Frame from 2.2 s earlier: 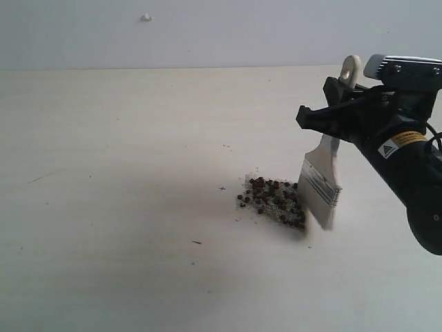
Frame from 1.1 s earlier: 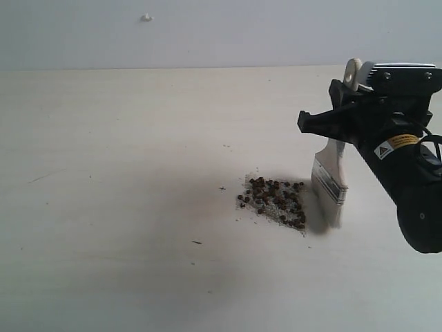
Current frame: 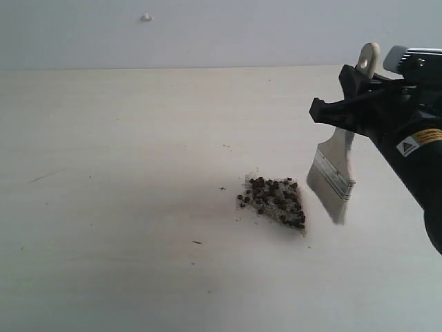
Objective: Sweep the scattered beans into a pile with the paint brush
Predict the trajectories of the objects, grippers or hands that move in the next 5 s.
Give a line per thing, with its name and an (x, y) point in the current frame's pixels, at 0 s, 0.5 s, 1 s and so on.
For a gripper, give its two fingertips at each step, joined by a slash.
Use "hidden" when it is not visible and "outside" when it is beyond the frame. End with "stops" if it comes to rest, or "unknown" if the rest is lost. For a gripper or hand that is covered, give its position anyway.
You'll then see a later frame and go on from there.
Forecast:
wide paint brush: (337, 152) (343, 174) (350, 196) (335, 188) (344, 179) (360, 171) (373, 159) (372, 142) (363, 169) (335, 183) (326, 172)
robot's right gripper: (343, 71)/(350, 71) (324, 86)/(330, 84) (301, 122)/(304, 120) (290, 119)/(293, 118) (294, 105)/(297, 103) (301, 74)/(304, 73) (342, 89)/(348, 89) (331, 49)/(336, 51) (312, 92)/(316, 92) (294, 114)/(298, 113) (297, 100)/(301, 100)

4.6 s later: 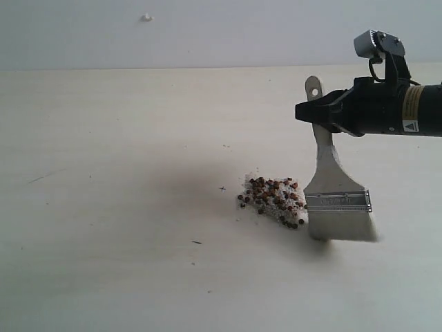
wide paint brush: (334, 181) (324, 169) (334, 167) (323, 169) (305, 167) (274, 160) (267, 178) (269, 184) (269, 170) (268, 165) (274, 155)
robot's right gripper: (295, 111)/(299, 111) (297, 99)/(301, 99) (297, 92)/(301, 92) (290, 107)/(294, 107) (292, 80)/(296, 81) (285, 67)/(289, 69) (263, 111)/(268, 113) (281, 108)/(286, 110) (276, 85)/(281, 87) (272, 86)/(277, 88) (279, 94)/(284, 95)

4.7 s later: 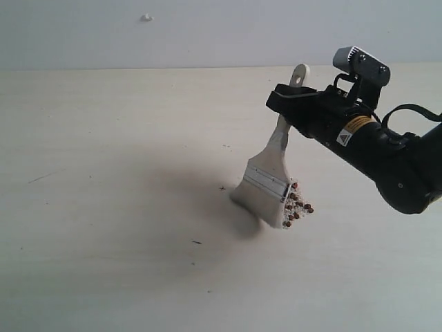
wide paint brush: (269, 166) (278, 148) (288, 130) (362, 134) (406, 165) (393, 212) (373, 213) (385, 206) (384, 209) stops
robot's right gripper: (276, 91)/(281, 92) (276, 81)/(281, 83) (289, 36)/(295, 38) (361, 49)/(370, 49) (372, 94)/(378, 93) (327, 144)/(332, 145) (329, 148)/(334, 150) (348, 140)/(366, 144) (398, 107)/(403, 108) outside outside

